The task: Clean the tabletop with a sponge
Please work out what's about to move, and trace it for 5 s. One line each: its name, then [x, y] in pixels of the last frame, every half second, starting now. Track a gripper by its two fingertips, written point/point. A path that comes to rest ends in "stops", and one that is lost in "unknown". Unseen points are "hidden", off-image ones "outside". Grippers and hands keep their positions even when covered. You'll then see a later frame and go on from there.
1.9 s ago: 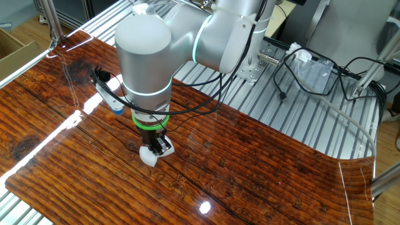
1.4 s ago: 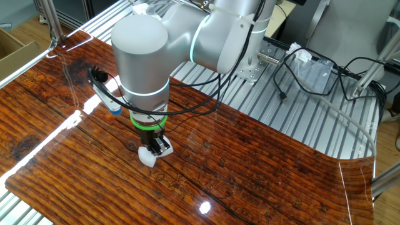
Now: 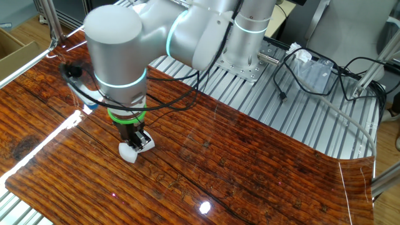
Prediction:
white sponge: [136, 148] [133, 149] [126, 147] [119, 144] [113, 139] [106, 136] [102, 134] [104, 132] [112, 127] [120, 122] [126, 119]
gripper: [136, 149]/[134, 147] [132, 150]/[130, 147] [125, 148]/[123, 146] [118, 146]/[116, 144] [114, 141]/[111, 139] [106, 138]/[104, 136] [102, 136]/[100, 134] [106, 132]/[104, 130] [119, 122]/[117, 121] [125, 120]/[123, 118] [126, 120]/[123, 119]

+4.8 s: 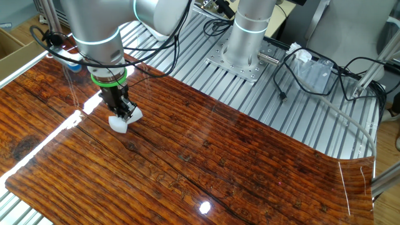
white sponge: [125, 119] [126, 121] [126, 124] [123, 128] [120, 132] [115, 137] [108, 143] [100, 149] [95, 152] [93, 155] [98, 152]
gripper: [125, 120]/[123, 119] [126, 123]/[123, 121] [126, 125]/[124, 123] [124, 128]/[121, 126] [121, 132]/[118, 131] [115, 138]/[112, 136] [107, 145]/[104, 143] [100, 151]/[97, 149] [95, 155]/[92, 153] [92, 159]/[90, 157] [96, 157]/[93, 155]

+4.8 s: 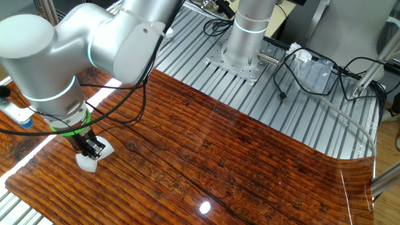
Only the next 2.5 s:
white sponge: [94, 155] [104, 148] [111, 144] [121, 136] stops
gripper: [94, 157]/[92, 155] [104, 152]/[101, 150] [114, 144]/[112, 142] [121, 139]/[118, 137] [121, 136]/[118, 134] [120, 135]/[117, 133]

